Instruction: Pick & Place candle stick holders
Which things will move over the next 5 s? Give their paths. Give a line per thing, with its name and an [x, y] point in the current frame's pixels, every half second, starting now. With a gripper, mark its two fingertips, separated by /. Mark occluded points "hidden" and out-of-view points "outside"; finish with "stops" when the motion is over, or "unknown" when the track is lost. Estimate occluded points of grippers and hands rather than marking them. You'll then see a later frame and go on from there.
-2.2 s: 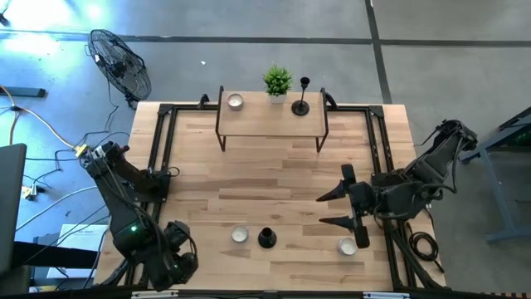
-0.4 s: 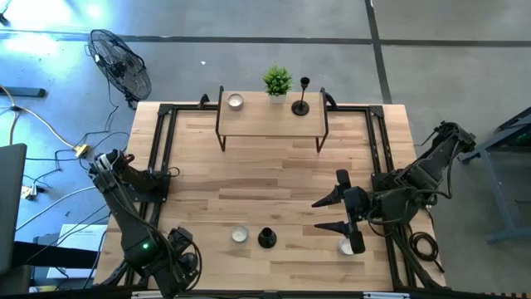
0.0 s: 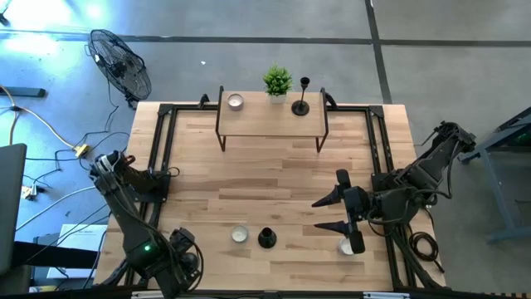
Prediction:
black stemmed candlestick holder: [186, 263] [186, 263] [186, 263] [186, 263] [186, 263] [187, 261] [195, 259] [203, 256] [219, 232] [236, 202] [249, 177]
robot's left gripper: [169, 256]/[185, 271] [167, 257]/[183, 272] [169, 259]/[181, 270] [172, 262]/[178, 268] [171, 262]/[177, 268] [172, 257]/[178, 264] [183, 252]/[187, 260] [193, 245]/[197, 253] [205, 232]/[209, 239] [220, 197]/[224, 204] [231, 165]/[235, 171]
robot's right gripper: [315, 225]/[312, 207] [315, 225]/[312, 207] [315, 225]/[312, 207] [315, 225]/[312, 206] [315, 225]/[312, 207] [314, 221]/[312, 203] [311, 210]/[312, 192] [281, 232]/[278, 215] [276, 232]/[271, 215] [278, 217]/[274, 200] [268, 184]/[267, 169]

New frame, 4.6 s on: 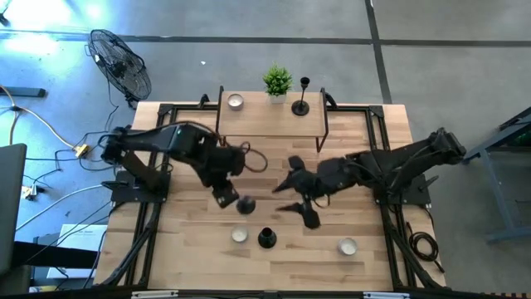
black stemmed candlestick holder: [239, 196] [251, 173] [268, 169] [274, 166] [275, 165] [277, 164] [277, 164] [278, 163] [279, 161] [289, 150] [309, 125]
robot's left gripper: [224, 188]/[228, 194] [236, 164]/[240, 170] [255, 161]/[258, 168] [260, 159]/[263, 166] [263, 158]/[265, 165] [262, 157]/[265, 165] [262, 157]/[265, 165] [262, 158]/[265, 165] [261, 155]/[266, 168] [252, 146]/[257, 162] [236, 121]/[243, 137]
robot's right gripper: [275, 207]/[272, 191] [266, 184]/[265, 169] [266, 175]/[265, 161] [268, 166]/[268, 153] [266, 170]/[265, 157] [267, 168]/[266, 155] [268, 166]/[267, 157] [268, 162]/[267, 160] [268, 162]/[268, 160] [277, 155]/[277, 154] [312, 111]/[312, 110]

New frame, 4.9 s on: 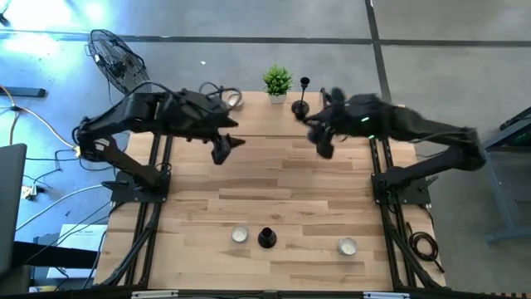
black stemmed candlestick holder: [309, 126] [310, 120] [311, 114] [310, 113] [307, 114] [305, 116] [304, 116] [310, 113] stops
robot's left gripper: [239, 125]/[246, 141] [235, 119]/[240, 137] [238, 130]/[243, 147] [245, 137]/[247, 154] stops
robot's right gripper: [302, 122]/[303, 120] [310, 108]/[311, 107] [312, 103]/[312, 102] [305, 103]/[306, 102] [307, 104]/[308, 103] [299, 108]/[300, 108] [297, 108]/[298, 108] [305, 104]/[306, 103] [310, 98]/[311, 97] [305, 99]/[306, 98] [307, 101]/[307, 100]

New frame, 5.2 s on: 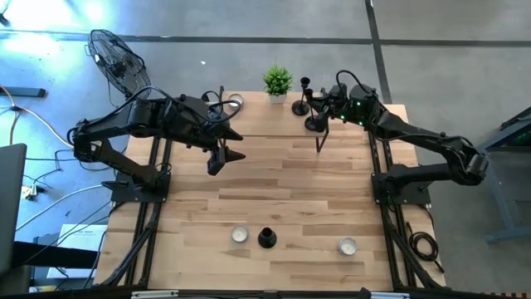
robot's left gripper: [243, 139]/[246, 157] [243, 140]/[246, 157] [243, 140]/[245, 157] [243, 140]/[245, 157] [243, 142]/[245, 159] [243, 142]/[245, 159] [239, 144]/[241, 161] [237, 145]/[239, 162] [244, 149]/[246, 166] [247, 151]/[249, 168] [255, 156]/[258, 172]
robot's right gripper: [307, 102]/[307, 101] [307, 103]/[308, 102] [306, 108]/[307, 106] [304, 109]/[308, 103] [305, 108]/[311, 100] [315, 108]/[322, 99] [319, 121]/[325, 112] [328, 154]/[326, 145] [326, 162]/[323, 152] [326, 179]/[319, 163] [345, 194]/[341, 174]

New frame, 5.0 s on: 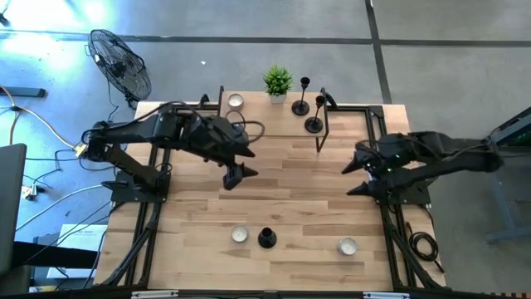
robot's left gripper: [255, 156]/[258, 172] [258, 165]/[260, 183] [259, 167]/[260, 184] [258, 170]/[258, 187] [257, 175]/[256, 193] stops
robot's right gripper: [345, 194]/[341, 174] [352, 210]/[357, 190] [348, 228]/[364, 213] [334, 256]/[350, 243] [331, 254]/[347, 242] [330, 251]/[347, 241] [324, 242]/[341, 234] [332, 244]/[352, 238] [341, 250]/[361, 242] [337, 252]/[357, 243] [339, 249]/[358, 238]

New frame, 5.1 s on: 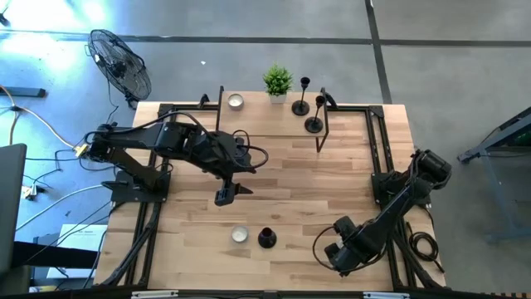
white glass tealight holder: [345, 246] [345, 246] hidden hidden hidden hidden hidden hidden [328, 212] [319, 189] [309, 157]
robot's left gripper: [256, 174]/[253, 193] [256, 174]/[252, 193] [254, 174]/[251, 193] [254, 174]/[251, 193] [254, 174]/[251, 193] [254, 174]/[252, 193] [253, 174]/[252, 193] [258, 173]/[258, 192] [265, 176]/[265, 195] [264, 175]/[264, 193] [254, 168]/[256, 187]
robot's right gripper: [339, 250]/[358, 239] [340, 253]/[358, 242] [337, 255]/[355, 244] [334, 250]/[352, 240] [340, 253]/[358, 243] [343, 251]/[357, 243] [340, 250]/[352, 241] [329, 237]/[341, 228] [321, 224]/[331, 212] [314, 197]/[323, 182] [307, 170]/[315, 156]

